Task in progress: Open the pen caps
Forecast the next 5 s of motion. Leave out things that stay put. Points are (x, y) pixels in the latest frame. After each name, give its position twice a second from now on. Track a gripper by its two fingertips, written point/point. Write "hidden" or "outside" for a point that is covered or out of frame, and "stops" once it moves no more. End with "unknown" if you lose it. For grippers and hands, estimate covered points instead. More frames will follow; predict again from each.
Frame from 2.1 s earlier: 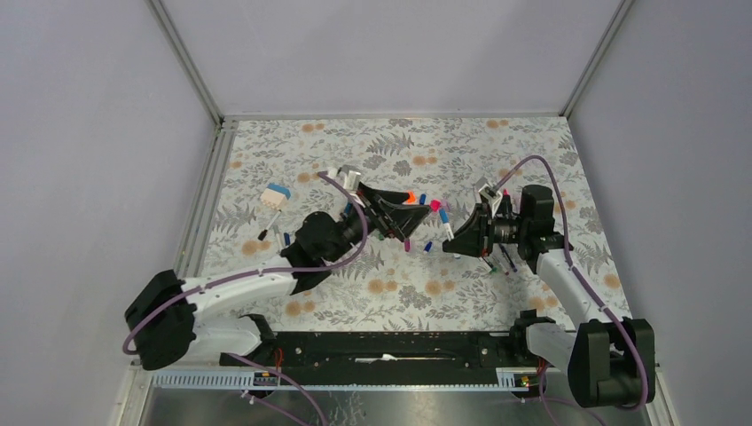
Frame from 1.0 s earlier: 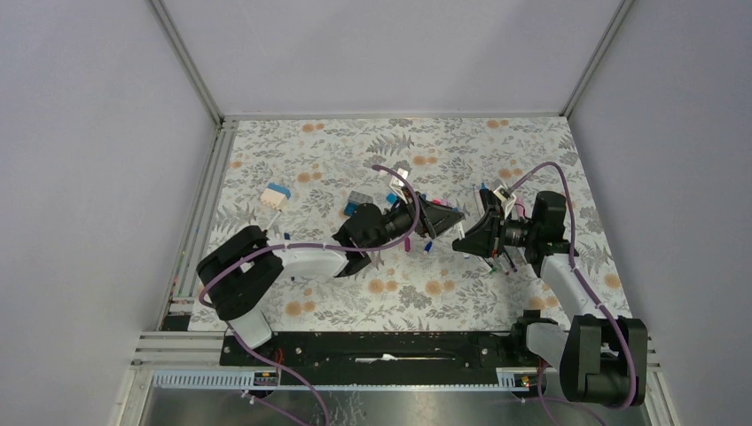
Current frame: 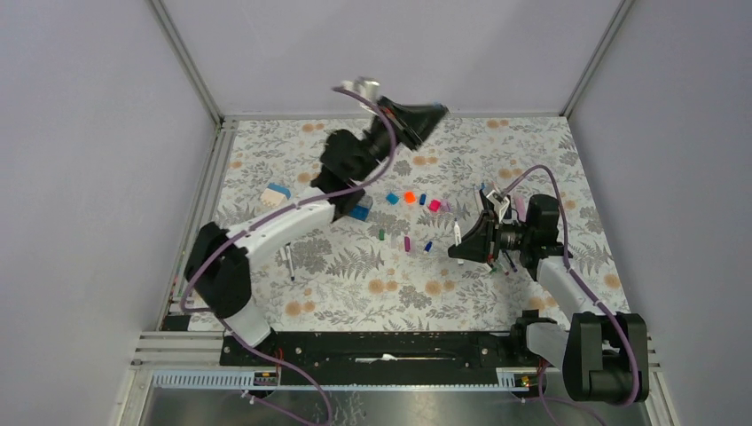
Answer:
white marker with light blue tip: (458, 241) (497, 221) (510, 224) (510, 224) (510, 224) (515, 227) (525, 235) (534, 244) (531, 248) stops
light blue pen cap: (442, 107) (403, 164) hidden hidden hidden (445, 247) stops
robot's left gripper: (446, 109)/(448, 110) (406, 167)/(408, 168) (436, 240)/(438, 241) (446, 243)/(448, 244) (442, 245)/(449, 246) (440, 227)/(450, 229) (368, 223)/(401, 233) (348, 247)/(378, 257) (348, 245)/(378, 256) (347, 243)/(377, 253) (332, 236)/(363, 243)
robot's right gripper: (448, 251)/(448, 250) (487, 219)/(489, 217) (502, 226)/(505, 225) (502, 227)/(505, 226) (502, 228)/(505, 227) (506, 230)/(509, 229) (523, 235)/(526, 234) (538, 244)/(541, 243) (535, 253)/(538, 252) (530, 257)/(538, 254) (525, 237)/(536, 233)

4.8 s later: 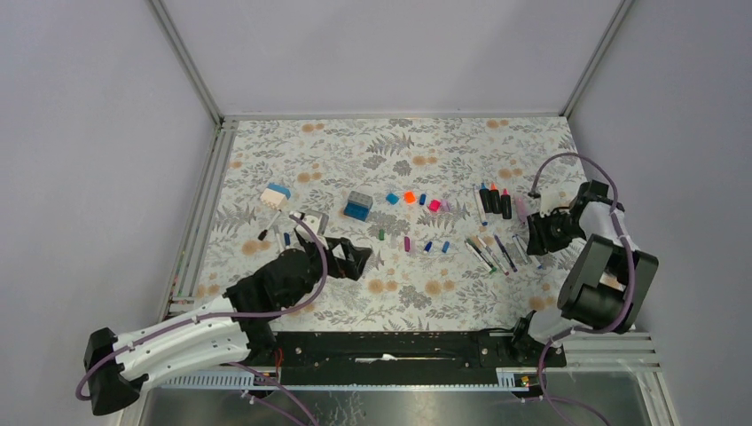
white marker with dark blue tip: (290, 259) hidden (290, 259) (290, 259) (292, 257) (302, 250) (309, 243) (312, 239) (325, 236) (386, 232) (436, 229)
dark blue pen cap: (287, 239) hidden hidden hidden hidden hidden hidden hidden (323, 213) (388, 207) (438, 201)
robot's left gripper: (340, 239)/(370, 248) (309, 237)/(344, 238) (281, 249)/(312, 237) (284, 269)/(306, 258) (292, 265)/(301, 260) (303, 259)/(307, 257) (307, 251)/(315, 248) (312, 245)/(313, 245) (324, 239)/(325, 239) (380, 240)/(381, 240) (443, 225)/(444, 225)
robot's right gripper: (528, 252)/(537, 249) (500, 231)/(518, 221) (493, 235)/(512, 223) (493, 236)/(511, 223) (493, 236)/(512, 223) (493, 236)/(512, 223) (493, 236)/(512, 223) (493, 237)/(512, 224) (490, 238)/(508, 224) (472, 241)/(482, 225) (464, 227)/(468, 219)

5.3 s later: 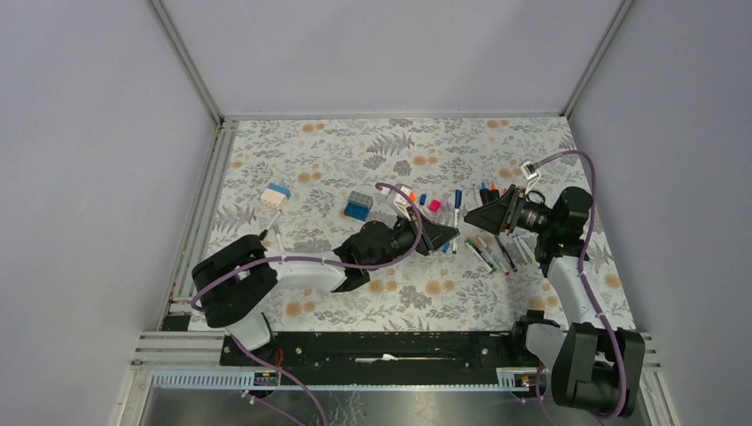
white marker with dark blue tip: (456, 227) (465, 225) (467, 231) (467, 240) (466, 245) (465, 246) (473, 243) (490, 235) (507, 226) (528, 226) (547, 235)
dark blue pen cap: (457, 199) (466, 197) (467, 203) (464, 212) (462, 218) (462, 219) (463, 220) hidden hidden hidden hidden
robot's left gripper: (457, 229)/(457, 229) (468, 228)/(468, 228) (457, 231)/(469, 235) (401, 203)/(422, 216) (447, 211)/(464, 217) (469, 216)/(472, 217) (469, 214)/(471, 215) (427, 96)/(429, 96) (385, 185)/(387, 186) (378, 241)/(380, 242) (375, 242)/(377, 243)
robot's right gripper: (464, 216)/(467, 212) (461, 215)/(462, 214) (460, 218)/(460, 218) (458, 234)/(458, 234) (457, 239)/(457, 238) (457, 239)/(457, 238) (457, 240)/(457, 239) (451, 246)/(451, 245) (494, 215)/(495, 214) (526, 228)/(528, 228) (542, 238)/(544, 237)

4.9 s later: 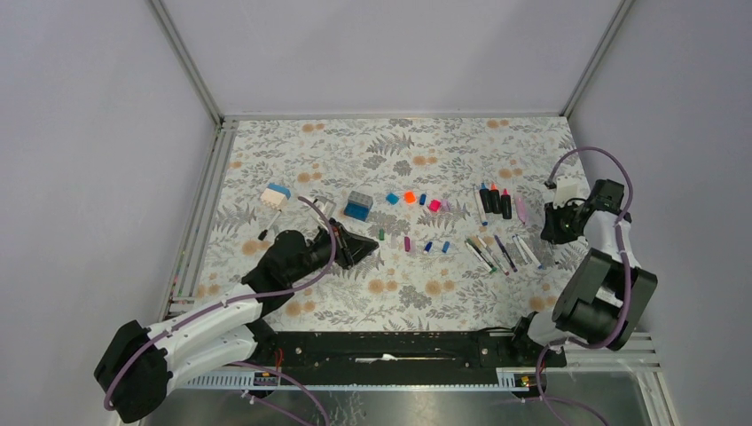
white marker with dark blue tip: (549, 232) (542, 248) (537, 253) stops
robot's left gripper: (375, 241)/(377, 243) (374, 241)/(376, 243) (375, 243)/(377, 244) (384, 254)/(385, 255) (426, 259)/(429, 260) (452, 251)/(455, 252) (459, 250)/(463, 251) (458, 250)/(466, 251) (433, 224)/(450, 229) (321, 228)/(355, 228) (265, 227)/(294, 211)
robot's right gripper: (543, 235)/(545, 235) (537, 246)/(540, 245) (533, 248)/(541, 246) (530, 225)/(542, 222) (500, 229)/(521, 221) (505, 228)/(529, 220) stops

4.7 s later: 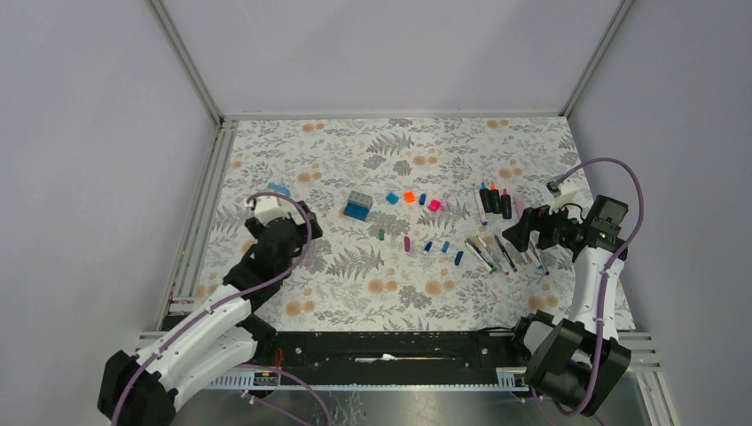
white marker with black tip: hidden (273, 221) (273, 221) (273, 221) (275, 222) (280, 224) (285, 223) (312, 218) (378, 231) (434, 236) (455, 234)
black pen cap: hidden (262, 234) (262, 234) (262, 234) (266, 236) (278, 240) (285, 239) (313, 236) (376, 249) (430, 256) (452, 254)
robot's left gripper: (281, 225)/(313, 214) (263, 219)/(290, 202) (253, 215)/(279, 213) (259, 223)/(278, 223) (270, 225)/(275, 225) (281, 230)/(283, 229) (281, 228)/(283, 227) (311, 220)/(313, 220) (378, 234)/(379, 234) (434, 240)/(435, 241) (458, 238)/(459, 239)
robot's right gripper: (504, 232)/(528, 224) (504, 232)/(528, 223) (503, 231)/(528, 221) (503, 231)/(528, 221) (503, 231)/(528, 221) (504, 232)/(530, 222) (505, 232)/(530, 223) (501, 233)/(525, 222) (477, 245)/(492, 227) (464, 231)/(470, 220) (459, 229)/(462, 224)

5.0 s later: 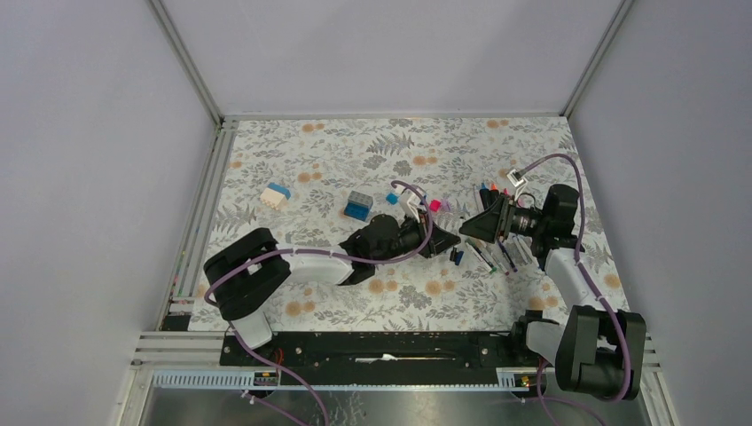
white marker with black tip: (457, 234) (463, 234) (463, 234) (465, 234) (466, 233) (466, 232) (468, 216) (481, 176) (488, 222) (471, 246) (446, 262)
black pen cap: (454, 254) (462, 254) (463, 255) (465, 255) (466, 254) (468, 254) (471, 237) hidden hidden hidden hidden
robot's left gripper: (458, 238)/(460, 238) (464, 238)/(465, 238) (464, 239)/(467, 240) (425, 236)/(444, 248) (458, 246)/(470, 252) (470, 251)/(476, 253) (475, 249)/(477, 250) (468, 273)/(470, 274) (403, 255)/(406, 256) (368, 263)/(370, 263) (377, 267)/(380, 267)
robot's right gripper: (459, 229)/(461, 224) (458, 226)/(459, 225) (458, 227)/(458, 227) (461, 226)/(461, 226) (462, 225)/(462, 225) (463, 223)/(463, 223) (465, 215)/(465, 215) (482, 153)/(482, 153) (483, 220)/(483, 220) (465, 259)/(465, 259) (444, 282)/(444, 281)

